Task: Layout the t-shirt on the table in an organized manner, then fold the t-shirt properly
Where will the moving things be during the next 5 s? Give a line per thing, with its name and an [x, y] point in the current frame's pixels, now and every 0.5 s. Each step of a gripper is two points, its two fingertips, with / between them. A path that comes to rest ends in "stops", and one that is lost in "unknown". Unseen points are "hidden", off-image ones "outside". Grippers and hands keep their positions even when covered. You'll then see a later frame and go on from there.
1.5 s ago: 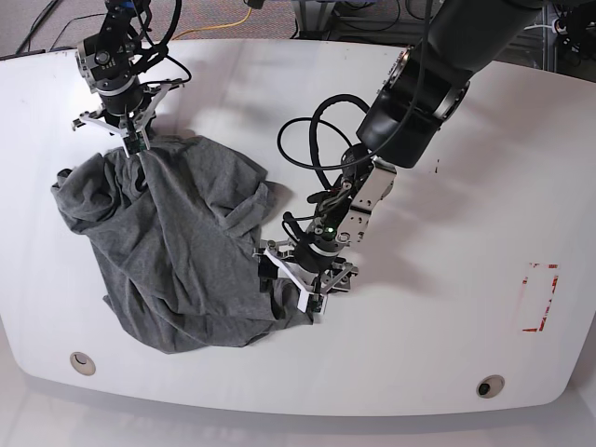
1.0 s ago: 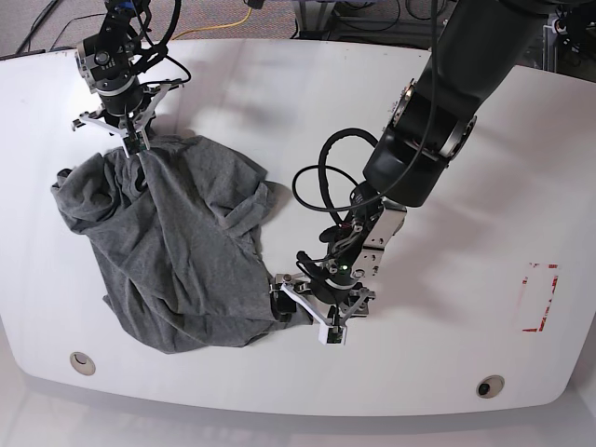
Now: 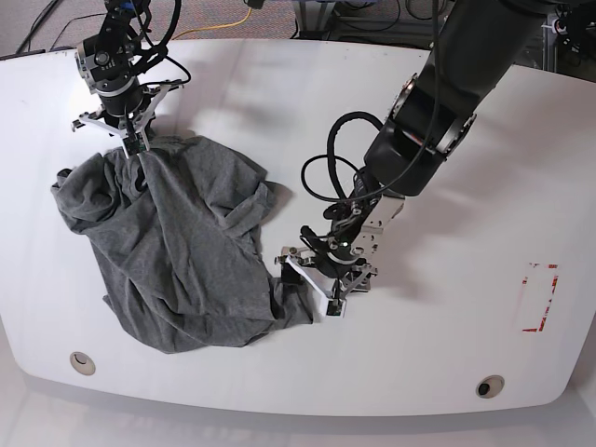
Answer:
grey t-shirt: [177, 241] [177, 241] [177, 241] [179, 241] [203, 231] [244, 217] [275, 211] [292, 215] [301, 244] [294, 261] [267, 254]
robot's left gripper: [329, 301]/[291, 297] [313, 295]/[297, 292] [309, 293]/[308, 293] [311, 285]/[310, 285] [375, 254]/[374, 254] [461, 255]/[460, 255] [525, 270]/[524, 270] [562, 283]/[561, 283] outside outside outside
robot's right gripper: [139, 142]/[137, 143] [139, 142]/[137, 143] [139, 142]/[137, 143] [139, 141]/[138, 141] [143, 136]/[141, 137] [143, 137]/[142, 138] [134, 170]/[132, 171] [116, 198]/[114, 199] [92, 243]/[90, 244] [46, 335]/[44, 335] [48, 345]/[46, 346]

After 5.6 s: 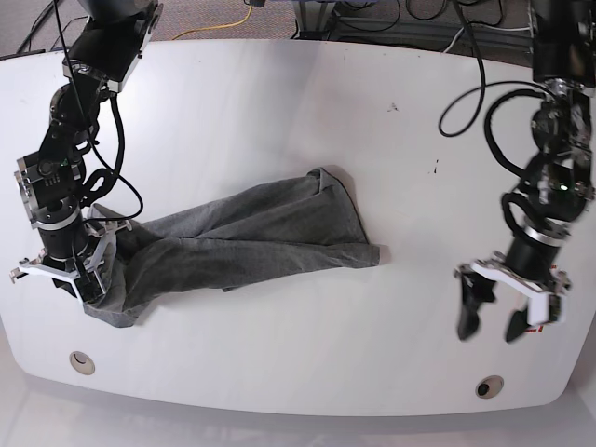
grey t-shirt: [235, 245] [235, 245] [235, 245] [235, 245] [235, 245] [235, 245] [235, 245] [235, 245] [235, 245] [261, 266] [261, 296]
robot's left gripper: [505, 344]/[464, 342] [405, 267]/[363, 260] [384, 257]/[345, 253] [389, 264]/[350, 261] [375, 266]/[362, 265] [382, 271]/[342, 269] [371, 275]/[335, 273] [355, 277]/[354, 277] [354, 286]/[352, 286] [391, 339]/[390, 338] [412, 415]/[411, 415]
robot's right gripper: [82, 302]/[80, 302] [95, 288]/[93, 289] [94, 282]/[92, 283] [94, 281]/[92, 281] [94, 280]/[92, 281] [94, 280]/[93, 281] [95, 280]/[93, 281] [95, 280]/[93, 281] [95, 280]/[93, 281] [93, 287]/[91, 287] [85, 335]/[83, 336]

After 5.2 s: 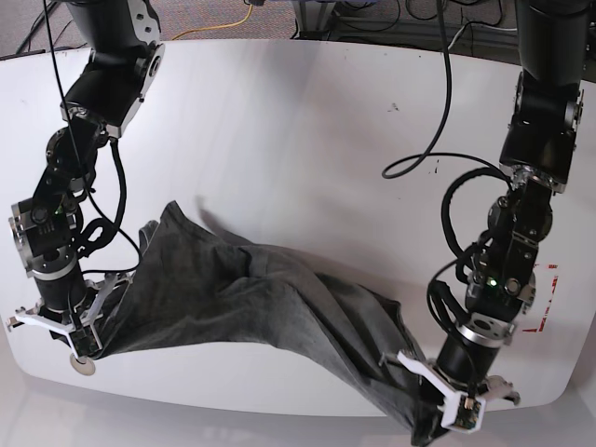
grey t-shirt: [261, 307] [275, 347] [312, 369] [323, 332] [216, 279] [225, 275] [231, 273] stops
robot's left gripper: [422, 445]/[420, 444] outside outside outside outside [437, 374]/[412, 370] [405, 308]/[365, 305] [418, 297]/[372, 297] [431, 296]/[377, 299] [442, 299]/[387, 299] [421, 302]/[366, 293]
robot's right gripper: [83, 353]/[81, 353] [58, 401]/[56, 401] [50, 423]/[48, 423] [52, 427]/[50, 428] [64, 399]/[62, 399] [83, 372]/[81, 372] [98, 351]/[96, 352] [105, 334]/[103, 335] [112, 328]/[110, 329] stops

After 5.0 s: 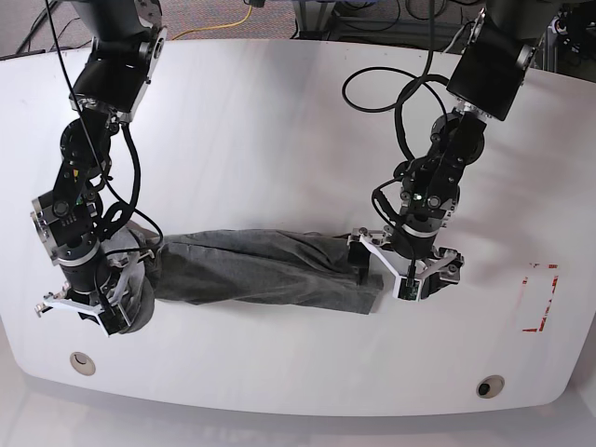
robot's left gripper: [421, 302]/[366, 293] [394, 296]/[393, 296] [391, 300]/[389, 300] [397, 296]/[396, 295] [436, 295]/[435, 295] [423, 295]/[398, 298] [414, 280]/[377, 288] [401, 283]/[365, 291] [380, 293]/[342, 297] [385, 300]/[348, 305] [383, 289]/[347, 295]
robot's right gripper: [113, 328]/[111, 329] [113, 328]/[111, 329] [113, 327]/[111, 328] [115, 320]/[113, 320] [119, 316]/[117, 317] [118, 316]/[116, 317] [119, 316]/[117, 317] [124, 316]/[122, 316] stops

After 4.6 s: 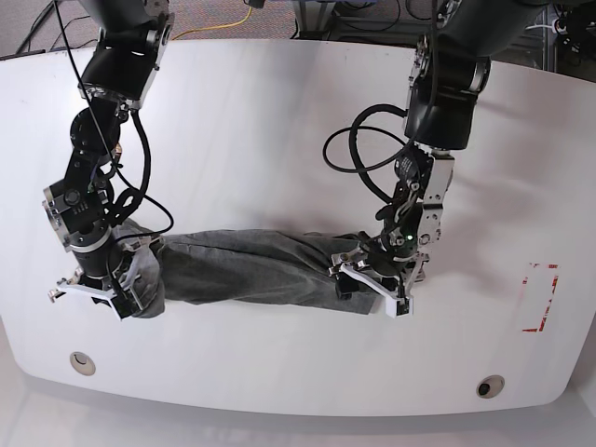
grey t-shirt: [240, 269] [240, 269] [240, 269] [240, 269] [241, 269] [245, 269] [251, 268] [261, 270] [283, 277] [311, 298] [333, 334]
robot's left gripper: [385, 296]/[348, 302] [382, 290]/[346, 296] [383, 292]/[347, 299] [379, 293]/[343, 300] [367, 297]/[346, 302] [369, 297]/[367, 298] [376, 299]/[374, 300] [391, 317]/[389, 318] [420, 344]/[418, 344] [465, 396]/[463, 396] outside
robot's right gripper: [125, 311]/[123, 312] [125, 311]/[123, 312] [125, 311]/[123, 312] [126, 310]/[124, 311] [126, 305]/[124, 306] [126, 301]/[124, 302] [127, 299]/[125, 300] [125, 306]/[123, 307] [131, 302]/[129, 303] [128, 319]/[126, 320] [106, 379]/[104, 379]

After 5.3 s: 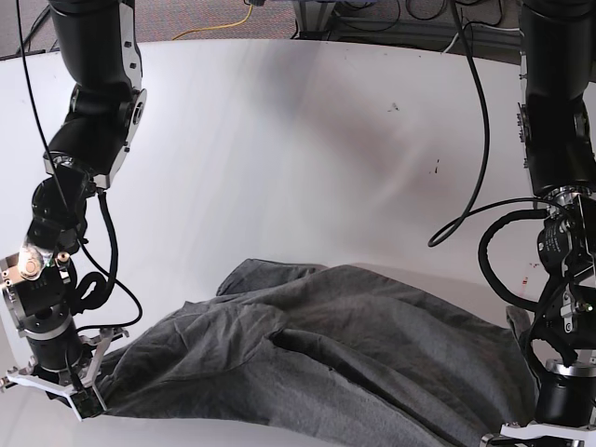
grey t-shirt: [341, 360] [333, 326] [302, 254] [305, 227] [318, 198] [321, 181] [323, 166] [325, 161] stops
robot's left gripper: outside outside [485, 327]/[483, 327] [508, 234]/[507, 234] [529, 184]/[527, 184] [527, 153]/[525, 153] [535, 129]/[534, 129] [523, 113]/[522, 113] [520, 118]/[519, 118] [520, 118]/[518, 118] [534, 114]/[502, 118]
robot's right gripper: [84, 408]/[82, 409] [93, 332]/[91, 333] [118, 239]/[116, 240] [135, 173]/[133, 174] [138, 132]/[136, 133] [140, 114]/[138, 115] [141, 102]/[139, 103] [159, 92]/[120, 116] [153, 120]/[108, 143] [142, 130]/[98, 153] [147, 109]/[98, 134]

